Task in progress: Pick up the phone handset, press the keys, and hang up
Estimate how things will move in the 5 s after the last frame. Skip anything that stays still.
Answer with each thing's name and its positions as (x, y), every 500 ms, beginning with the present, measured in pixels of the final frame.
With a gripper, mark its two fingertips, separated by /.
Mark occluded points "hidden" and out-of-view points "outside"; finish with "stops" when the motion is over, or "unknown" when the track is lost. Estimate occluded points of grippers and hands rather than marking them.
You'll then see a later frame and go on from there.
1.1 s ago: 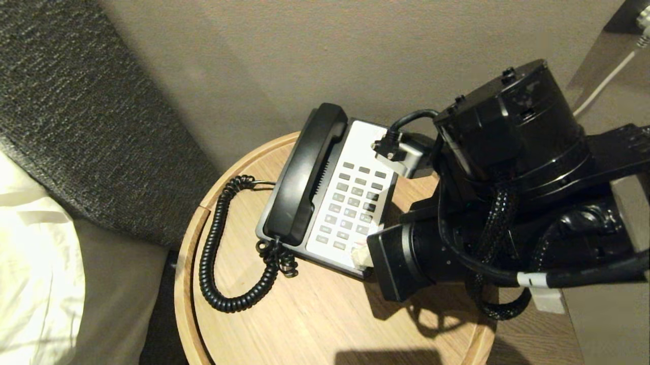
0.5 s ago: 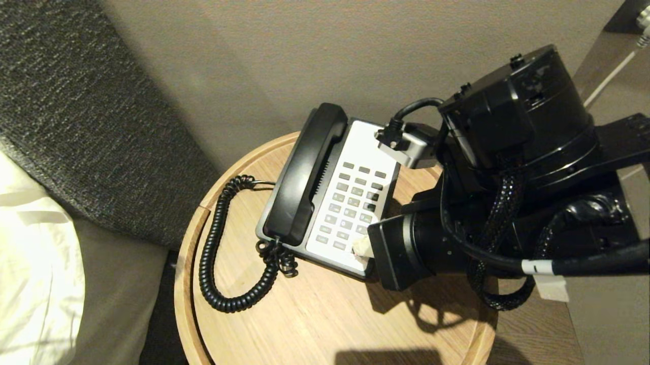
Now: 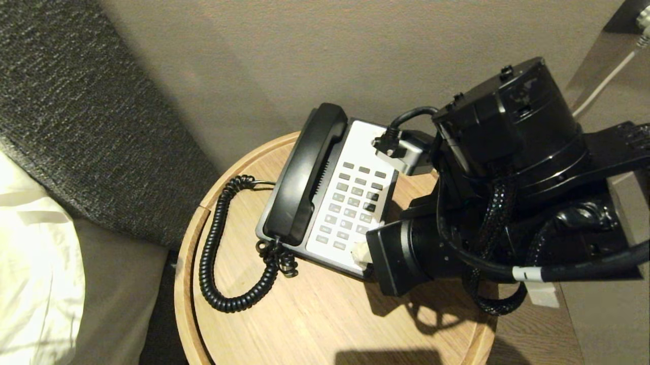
robot's right gripper: (357, 251)/(358, 250) (356, 252)/(358, 252) (360, 247)/(362, 246) (359, 249)/(361, 249) (359, 254)/(360, 253) (363, 252)/(364, 251) (372, 241)/(374, 241) (388, 225)/(390, 224) (397, 213)/(398, 213) (409, 205)/(411, 204) (427, 209)/(428, 208)

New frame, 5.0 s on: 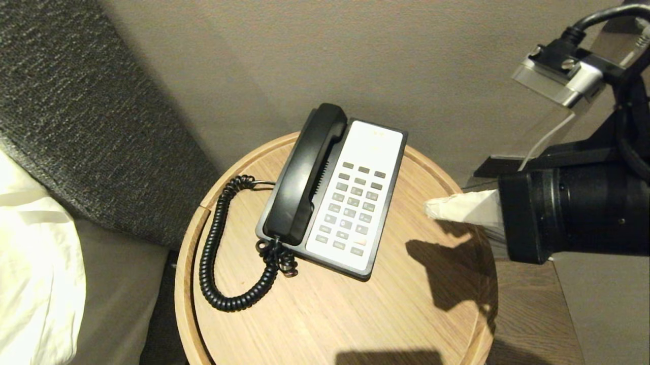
robot's right gripper: (427, 209)/(428, 208) (460, 210)/(461, 210) (640, 256)/(641, 256) outside outside stops

